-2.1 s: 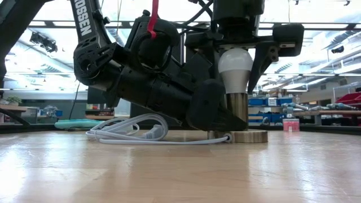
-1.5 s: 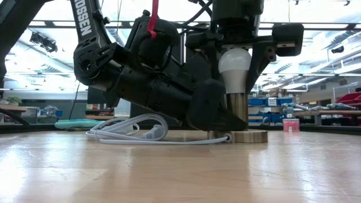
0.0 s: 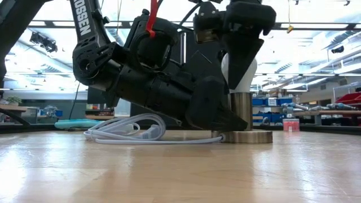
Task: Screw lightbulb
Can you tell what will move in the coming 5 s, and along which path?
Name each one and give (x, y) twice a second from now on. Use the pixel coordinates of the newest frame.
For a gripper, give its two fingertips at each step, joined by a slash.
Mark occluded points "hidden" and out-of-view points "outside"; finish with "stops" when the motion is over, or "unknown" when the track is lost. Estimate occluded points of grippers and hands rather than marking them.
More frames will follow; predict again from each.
white light bulb: (239, 69) (240, 69) (241, 69) (243, 69) (245, 69) (243, 69) (246, 69) stops
brushed metal lamp base: (241, 122) (243, 122) (246, 122) (247, 122) stops
robot's left gripper: (235, 127)/(246, 128) (235, 128)/(245, 128) (235, 128)/(243, 129) (236, 129)/(244, 129) (235, 129)/(243, 129) (235, 128)/(245, 129) (236, 122)/(252, 122) (248, 125)/(263, 128) (248, 129)/(259, 131) stops
robot's right gripper: (232, 89)/(227, 95) (228, 88)/(229, 96) (227, 88)/(229, 96) (227, 88)/(232, 96) (230, 89)/(238, 97) (230, 76)/(228, 88) (233, 76)/(225, 87) (242, 77)/(229, 86) (258, 80)/(228, 83) (270, 83)/(228, 80) (268, 85)/(229, 79)

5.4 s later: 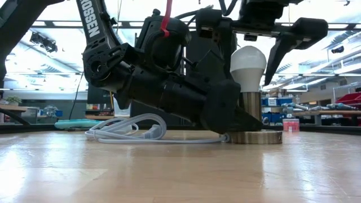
robot's right gripper: (266, 84)/(227, 78) (262, 83)/(229, 78) (259, 82)/(228, 79) (256, 80)/(226, 78) (270, 86)/(226, 80) (260, 92)/(228, 88) (260, 92)/(228, 88) (262, 91)/(230, 88) (263, 89)/(232, 89) (260, 87)/(237, 91) (258, 85)/(240, 91)

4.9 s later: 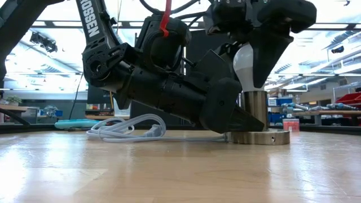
robot's right gripper: (259, 85)/(240, 91) (258, 84)/(242, 92) (252, 70)/(230, 79) (244, 34)/(226, 49) (268, 19)/(256, 29) (275, 70)/(268, 79) (265, 85)/(255, 90) (247, 76)/(235, 82) (259, 88)/(244, 95) (275, 76)/(256, 87) (290, 74)/(272, 84)

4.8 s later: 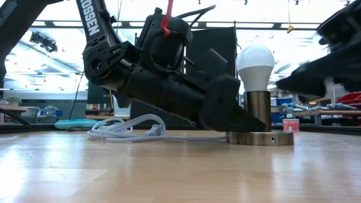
white light bulb: (255, 66) (254, 67) (254, 67) (253, 67) (252, 67) (249, 68) (246, 69) (251, 70) stops
robot's right gripper: (301, 70)/(273, 85) (271, 78)/(258, 85) (259, 77)/(241, 83) (242, 75)/(228, 80) (239, 84)/(230, 86) (234, 87)/(230, 90) (225, 92)/(229, 93) (227, 91)/(230, 91) (248, 82)/(244, 87) (278, 96)/(266, 98) (293, 92)/(278, 92)

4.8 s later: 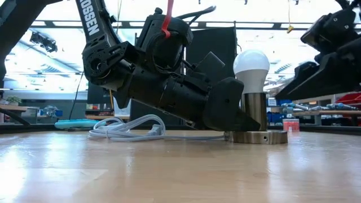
white light bulb: (252, 70) (253, 69) (259, 66) (260, 64) (266, 59) (267, 58) (268, 58) stops
brushed metal lamp base: (256, 122) (257, 122) (262, 123) (265, 123) (272, 123) (273, 123) (274, 123) (276, 123) (275, 122) (276, 122) (279, 122)
robot's left gripper: (243, 136)/(254, 138) (246, 137)/(257, 139) (252, 138)/(261, 141) (254, 141)/(262, 142) (258, 144)/(264, 144) (260, 144)/(264, 142) (261, 138)/(267, 141) (263, 131)/(272, 133) (263, 130)/(271, 128) (269, 113)/(280, 110) (274, 116)/(282, 115)
robot's right gripper: (287, 98)/(275, 98) (302, 86)/(281, 88) (286, 82)/(258, 83) (280, 82)/(244, 83) (300, 81)/(245, 83) (295, 81)/(237, 78) (284, 82)/(241, 80) stops

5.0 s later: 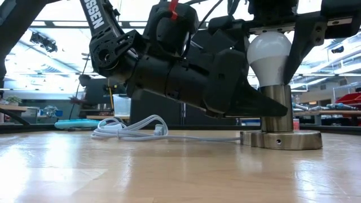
robot's left gripper: (274, 116)/(282, 115) (273, 116)/(282, 114) (273, 116)/(282, 114) (271, 117)/(281, 116) (270, 118)/(280, 116) (270, 118)/(280, 117) (269, 119)/(280, 118) (268, 120)/(278, 119) (270, 121)/(280, 120) stops
robot's right gripper: (284, 82)/(243, 81) (288, 84)/(249, 84) (286, 79)/(251, 84) (272, 74)/(247, 84) (271, 50)/(238, 65) (275, 53)/(244, 65) (274, 70)/(246, 77) (268, 78)/(247, 84) (284, 78)/(251, 83) (296, 82)/(252, 78) (279, 87)/(239, 77)

